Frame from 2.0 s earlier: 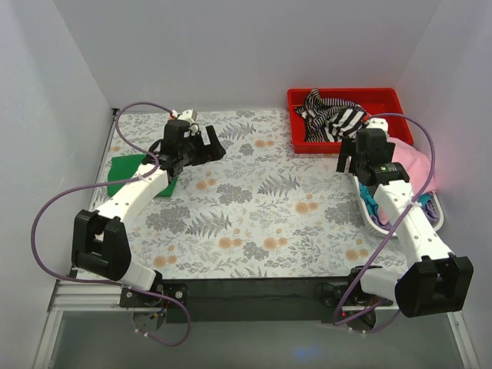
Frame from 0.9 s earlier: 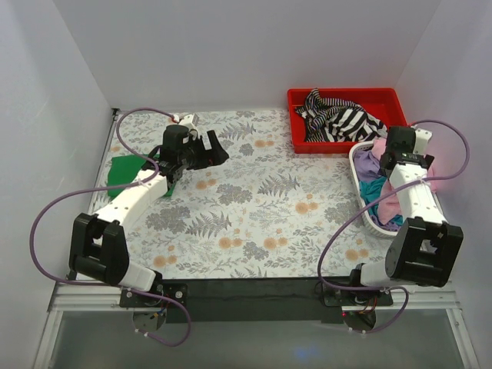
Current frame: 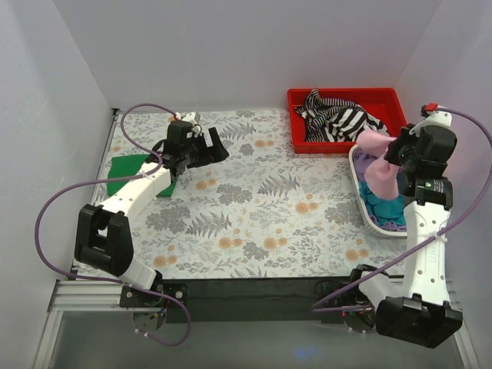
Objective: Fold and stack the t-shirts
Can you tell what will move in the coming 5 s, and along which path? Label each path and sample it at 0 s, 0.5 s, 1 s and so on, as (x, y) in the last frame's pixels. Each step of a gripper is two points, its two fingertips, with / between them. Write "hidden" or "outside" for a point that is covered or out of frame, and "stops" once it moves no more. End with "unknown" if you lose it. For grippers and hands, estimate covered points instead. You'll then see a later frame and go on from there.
pink t-shirt: (381, 164) (310, 172) (251, 205) (231, 182) (248, 178) (248, 178) (248, 178) (248, 178) (248, 179) (253, 178) (263, 180)
robot's left gripper: (207, 159)/(229, 154) (207, 157)/(229, 150) (202, 160)/(224, 152) (189, 152)/(213, 143) (196, 164)/(218, 157) (203, 192)/(223, 184) (201, 187)/(221, 179) (199, 184)/(219, 177) (198, 185)/(219, 177) (188, 172)/(211, 161) (201, 183)/(222, 173)
robot's right gripper: (391, 143)/(391, 143) (327, 141)/(327, 141) (250, 156)/(250, 156) (269, 122)/(284, 117) (299, 155)/(317, 153) (272, 186)/(285, 184) (249, 182)/(260, 180) (244, 183)/(252, 183) (244, 177)/(244, 177) (259, 107)/(259, 107) (287, 139)/(287, 139)

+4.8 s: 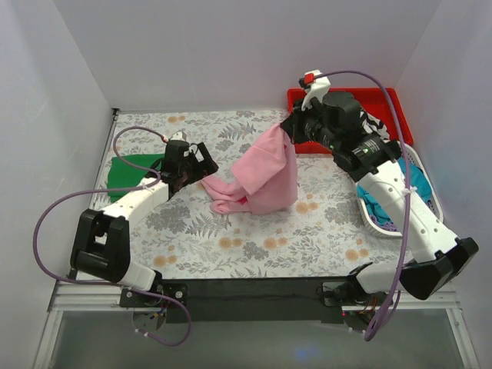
pink t-shirt: (261, 176) (266, 187) (267, 188) (266, 188) (265, 189) (265, 189) (263, 187) (260, 182) (259, 158) (244, 163) (225, 207)
robot's left gripper: (196, 177)/(218, 166) (206, 187)/(226, 176) (209, 184)/(221, 178) (214, 177)/(216, 177) (214, 173)/(215, 173) (216, 170)/(218, 169) (217, 169)/(219, 168) (212, 146)/(213, 145) (177, 104)/(178, 103) (147, 104)/(149, 104) (84, 142)/(86, 142)
robot's right gripper: (282, 123)/(282, 123) (291, 138)/(291, 138) (290, 140)/(290, 140) (288, 144)/(288, 144) (288, 147)/(288, 147) (288, 147)/(288, 147) (289, 149)/(289, 149) (293, 149)/(293, 149) (340, 131)/(340, 131) (350, 134)/(350, 134) (347, 175)/(347, 175)

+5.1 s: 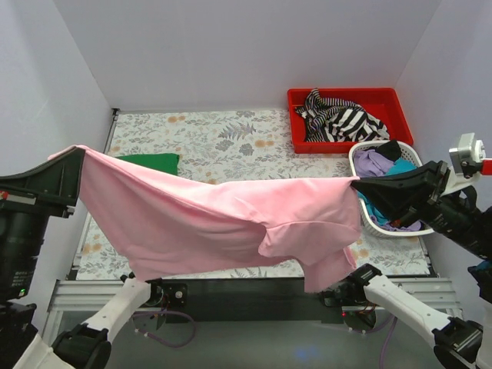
pink t-shirt: (219, 222) (233, 227) (247, 232) (252, 228) (254, 223) (254, 223) (254, 223) (254, 223) (254, 223) (256, 221) (262, 217)
robot's left gripper: (83, 142)/(84, 142) (174, 169)/(175, 168) (186, 170)/(188, 169) (188, 163)/(189, 162) (188, 155)/(197, 150) (193, 195)/(203, 188) (174, 206)/(184, 198) (177, 209)/(185, 203) (183, 204)/(185, 203) (184, 173)/(186, 172) (174, 183)/(175, 183)
robot's right gripper: (349, 176)/(349, 176) (309, 193)/(309, 193) (305, 172)/(305, 172) (307, 165)/(316, 166) (304, 164)/(318, 164) (285, 203)/(297, 202) (267, 209)/(278, 205) stops

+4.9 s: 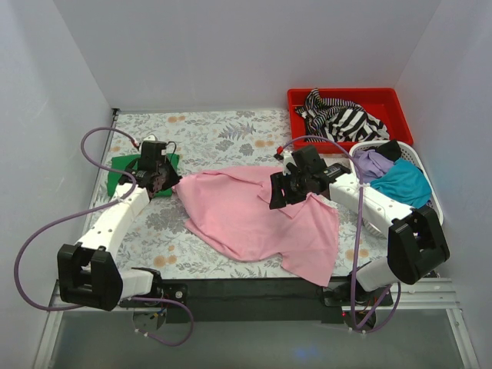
pink t-shirt: (263, 217) (253, 215) (243, 213) (241, 213) (241, 213) (241, 213) (241, 213) (241, 213) (241, 213) (241, 213) (241, 208)
robot's left gripper: (176, 179)/(177, 179) (164, 173)/(166, 172) (147, 194)/(167, 183) (150, 180)/(172, 165) (166, 184)/(186, 170) (168, 184)/(189, 170) (169, 186)/(190, 172) (169, 186)/(190, 172) (169, 187)/(190, 173) (171, 182)/(191, 169) (174, 165)/(195, 152)
robot's right gripper: (269, 207)/(281, 203) (269, 207)/(280, 203) (273, 206)/(285, 201) (282, 201)/(296, 198) (273, 207)/(284, 206) (270, 206)/(279, 206) (268, 206)/(277, 206) (266, 210)/(272, 209) (271, 207)/(271, 207) (264, 171)/(264, 171) (276, 141)/(276, 141)

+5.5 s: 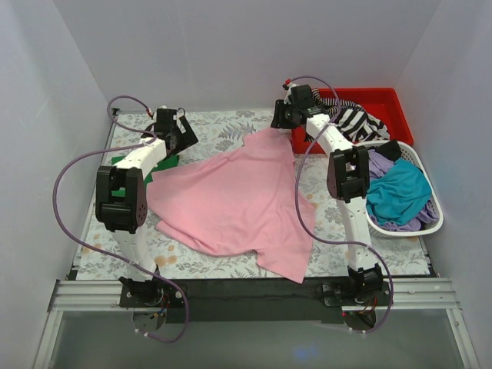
pink t-shirt: (241, 203) (241, 203) (241, 203) (241, 203) (241, 203) (248, 209) stops
robot's left gripper: (173, 153)/(193, 142) (178, 163)/(198, 151) (187, 192)/(208, 180) (177, 214)/(198, 199) (176, 219)/(198, 205) (176, 216)/(198, 203) (174, 206)/(197, 194) (170, 225)/(193, 210) (161, 250)/(184, 229) (169, 252)/(188, 236) (177, 254)/(191, 237)
robot's right gripper: (272, 125)/(280, 126) (284, 134)/(294, 133) (300, 213)/(309, 213) (296, 222)/(305, 222) (289, 228)/(297, 228) (305, 235)/(317, 238) (286, 216)/(297, 216) (274, 214)/(284, 212) (273, 214)/(283, 210) (277, 220)/(288, 216) (278, 222)/(289, 218)

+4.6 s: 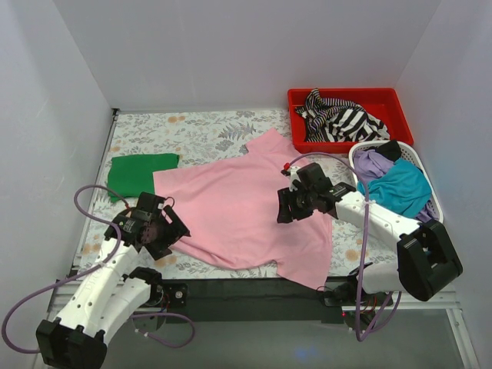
robot's left gripper: (171, 251)/(189, 235) (177, 254)/(191, 237) (180, 262)/(194, 246) (179, 262)/(190, 251) (183, 254)/(187, 249) (187, 247)/(188, 246) (186, 241)/(188, 240) (181, 247)/(182, 245) (178, 245)/(186, 235) (185, 231)/(195, 220) (188, 225)/(199, 217)
robot's right gripper: (277, 220)/(288, 217) (278, 222)/(288, 218) (278, 222)/(288, 218) (278, 224)/(288, 219) (278, 224)/(288, 220) (278, 224)/(288, 220) (278, 225)/(288, 221) (278, 227)/(288, 222) (278, 227)/(288, 223) (269, 224)/(278, 220) (248, 240)/(255, 234)

